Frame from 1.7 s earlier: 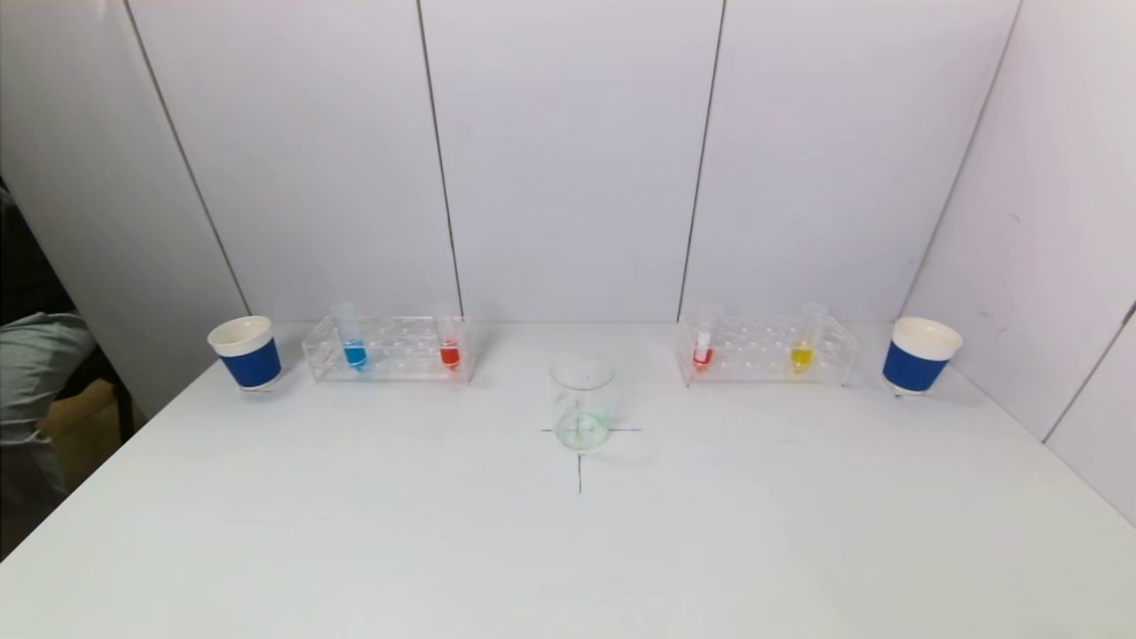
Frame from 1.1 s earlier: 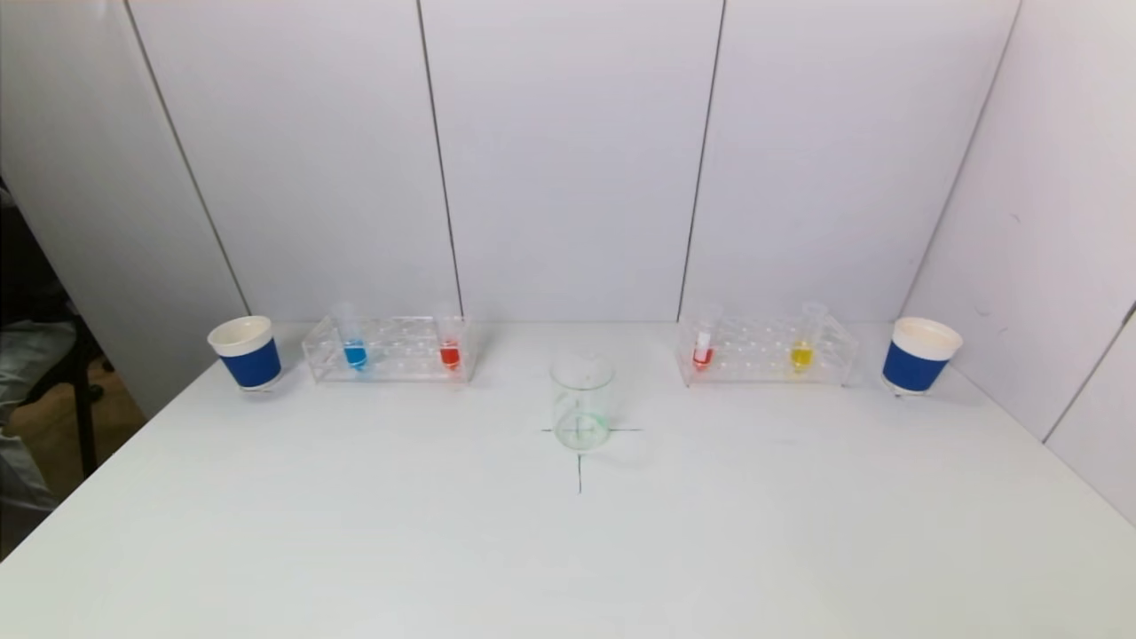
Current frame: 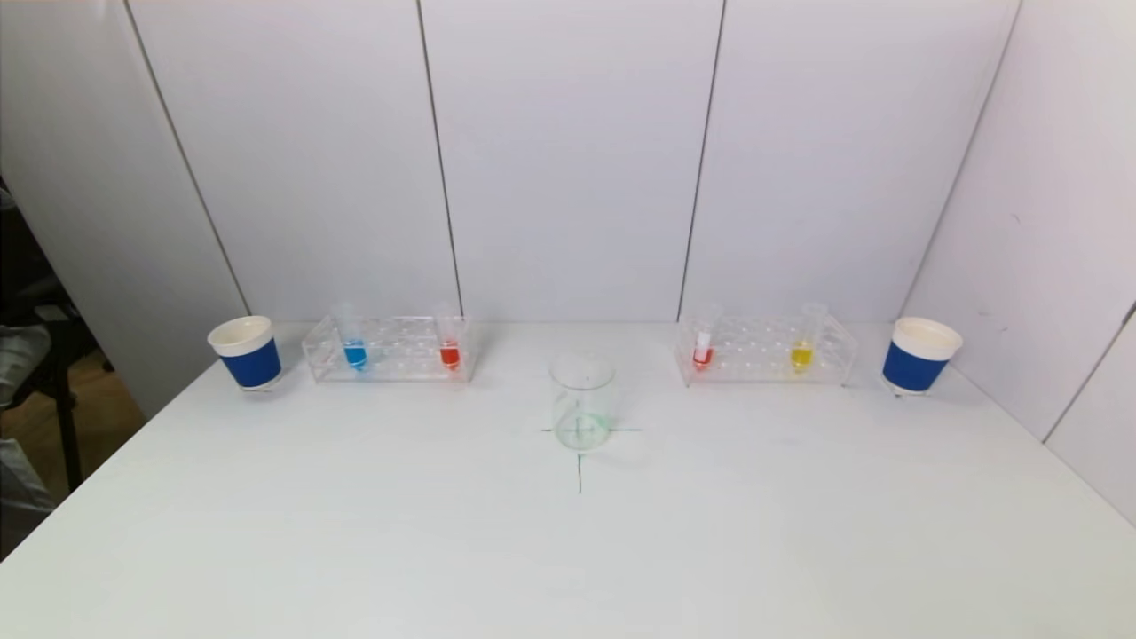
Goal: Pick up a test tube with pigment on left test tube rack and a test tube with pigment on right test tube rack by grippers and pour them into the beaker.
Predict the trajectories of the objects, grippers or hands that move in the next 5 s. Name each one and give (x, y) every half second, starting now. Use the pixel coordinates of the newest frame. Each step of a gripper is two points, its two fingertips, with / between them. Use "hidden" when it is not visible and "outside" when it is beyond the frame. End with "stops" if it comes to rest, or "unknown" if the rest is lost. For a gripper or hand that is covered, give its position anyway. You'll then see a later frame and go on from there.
robot's left gripper: outside outside outside (11, 358)/(143, 364) (159, 322)/(260, 325) (222, 316)/(303, 318) (262, 343)/(334, 344) (272, 340)/(339, 341) (284, 334)/(348, 337) (292, 328)/(356, 331) (299, 322)/(361, 326)

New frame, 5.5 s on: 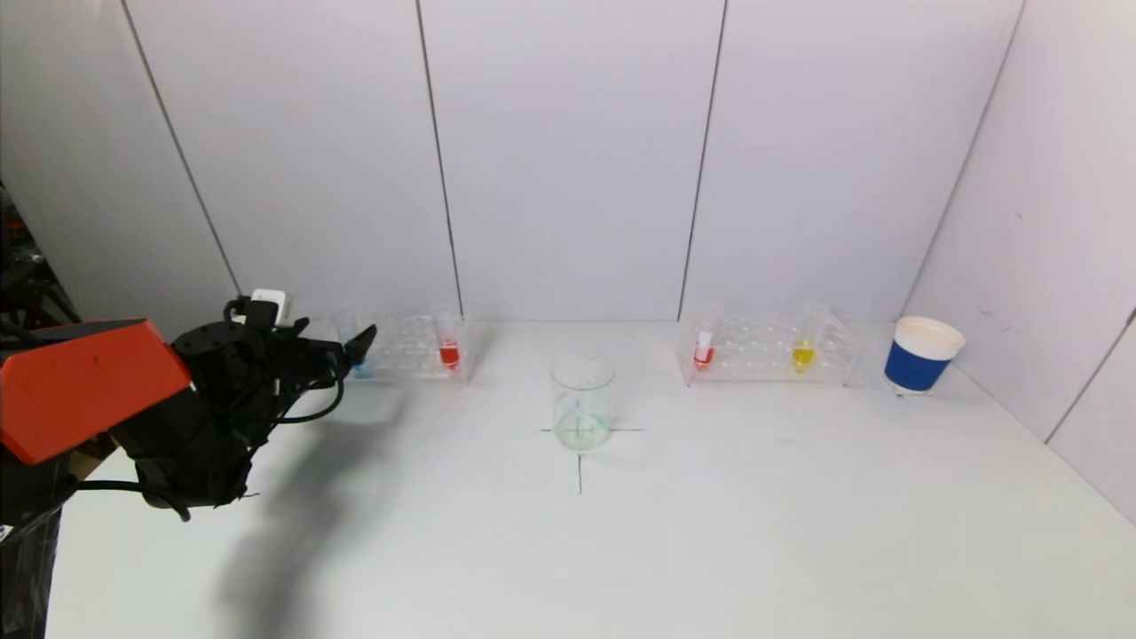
test tube with blue pigment: (351, 339) (351, 339) (351, 339) (351, 339) (351, 339) (351, 339) (351, 339) (351, 339) (351, 337) (350, 336) (343, 318)
robot's left gripper: (303, 317)/(365, 321) (307, 314)/(368, 319) (309, 312)/(369, 316) (311, 310)/(371, 315) (312, 310)/(371, 315) (315, 309)/(375, 315) (315, 308)/(375, 314) (328, 309)/(361, 312) (338, 310)/(352, 312) (337, 310)/(351, 311) (330, 293)/(344, 295)

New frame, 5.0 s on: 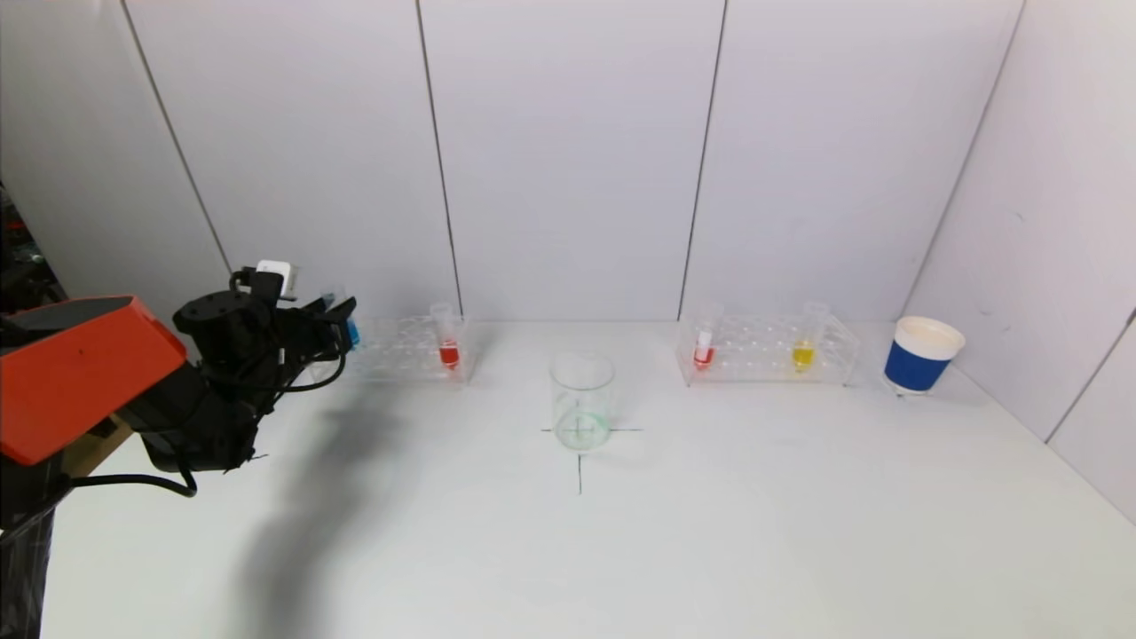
test tube with blue pigment: (343, 318) (330, 276) (335, 213) (390, 176) (456, 191) (497, 244) (533, 280) (556, 292) (574, 299) (587, 307) (586, 313)
robot's left gripper: (330, 293)/(344, 295) (315, 249)/(331, 251) (320, 181)/(337, 183) (381, 128)/(398, 133) (454, 149)/(468, 157) (503, 210)/(513, 223) (546, 252)/(553, 269) (575, 269)/(579, 287) (597, 268)/(601, 288) (603, 287)/(606, 307) (603, 293)/(605, 312)

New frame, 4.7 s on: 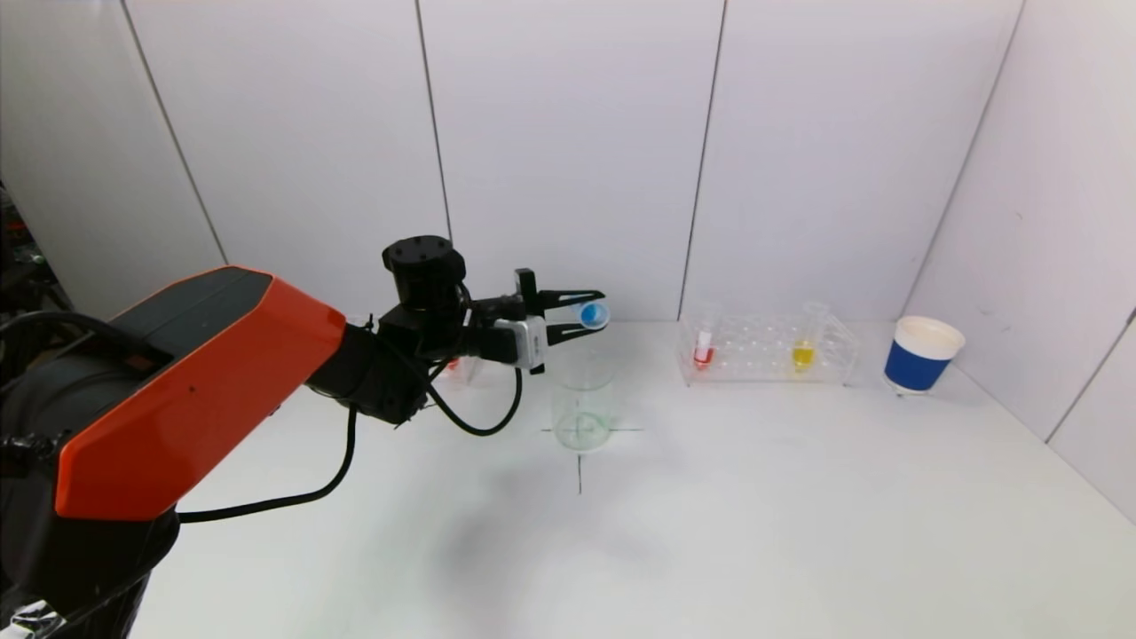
test tube with blue pigment: (588, 311) (585, 314) (568, 314) (568, 319) (568, 323) (570, 315) (572, 307) (573, 299) (574, 290) (574, 283) (564, 294)
robot's left gripper: (603, 291)/(605, 310) (599, 295)/(601, 313) (584, 298)/(586, 315) (582, 305)/(584, 322) (583, 309)/(584, 325) (584, 300)/(585, 314) (585, 294)/(586, 308) (587, 284)/(587, 298) (586, 278)/(587, 291) (587, 269)/(587, 282) (586, 268)/(586, 281)

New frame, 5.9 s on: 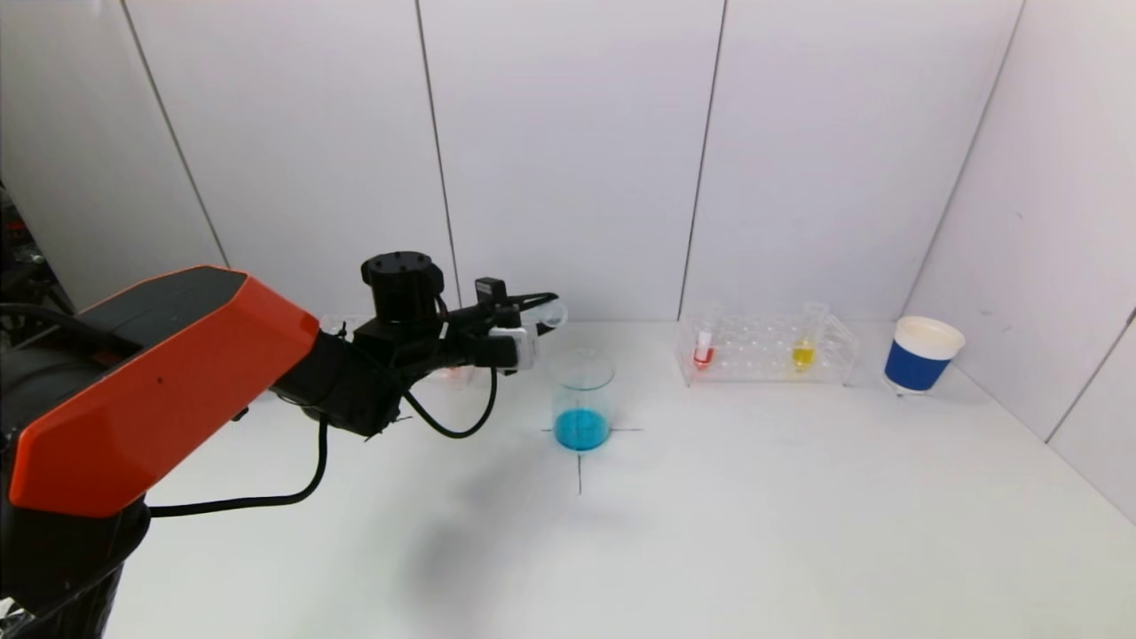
test tube with blue pigment: (547, 312) (505, 258) (415, 225) (273, 241) (228, 261) (210, 271) (210, 276) (221, 288) (228, 299) (231, 313) (231, 323)
robot's left gripper: (556, 294)/(558, 310) (527, 233)/(539, 248) (433, 177)/(452, 186) (265, 191)/(290, 196) (178, 231)/(205, 230) (179, 233)/(202, 231) (180, 247)/(200, 244) (199, 258)/(218, 256) (215, 270)/(232, 268) (219, 290)/(236, 288) (218, 299)/(235, 296)

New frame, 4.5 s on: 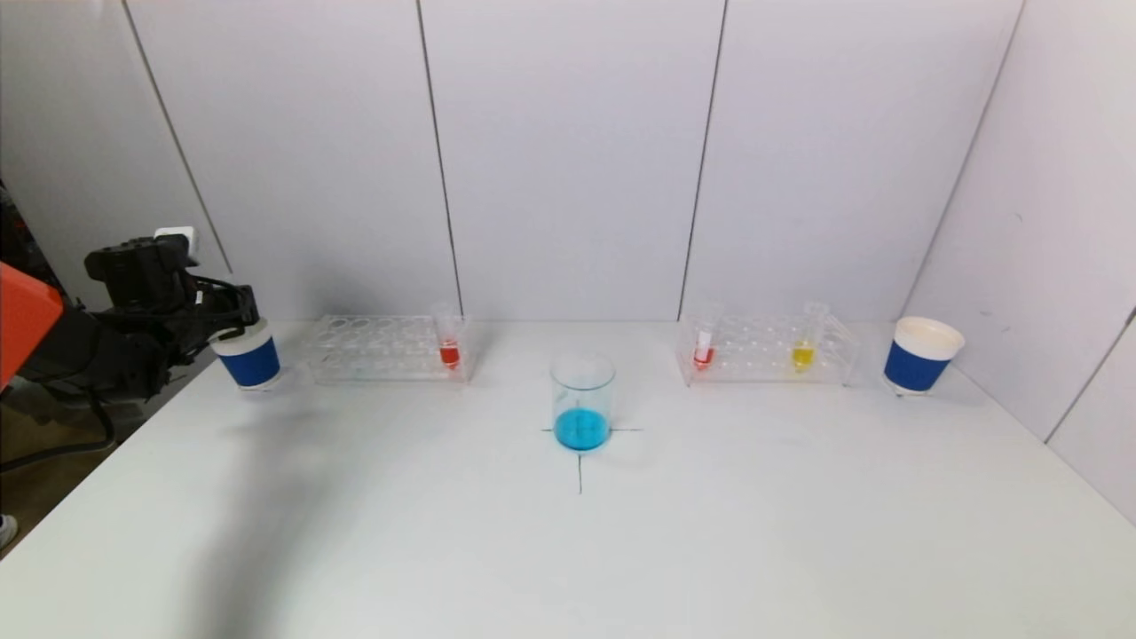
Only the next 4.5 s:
test tube with blue pigment: (231, 312) (231, 323) (231, 323) (231, 321) (233, 340) (234, 349) stops
robot's left gripper: (219, 288)/(236, 286) (218, 299)/(235, 296) (218, 298)/(234, 295) (216, 295)/(235, 293) (195, 298)/(255, 291) (187, 290)/(261, 282) (212, 263)/(292, 259) (155, 284)/(258, 282) outside/(116, 410) outside

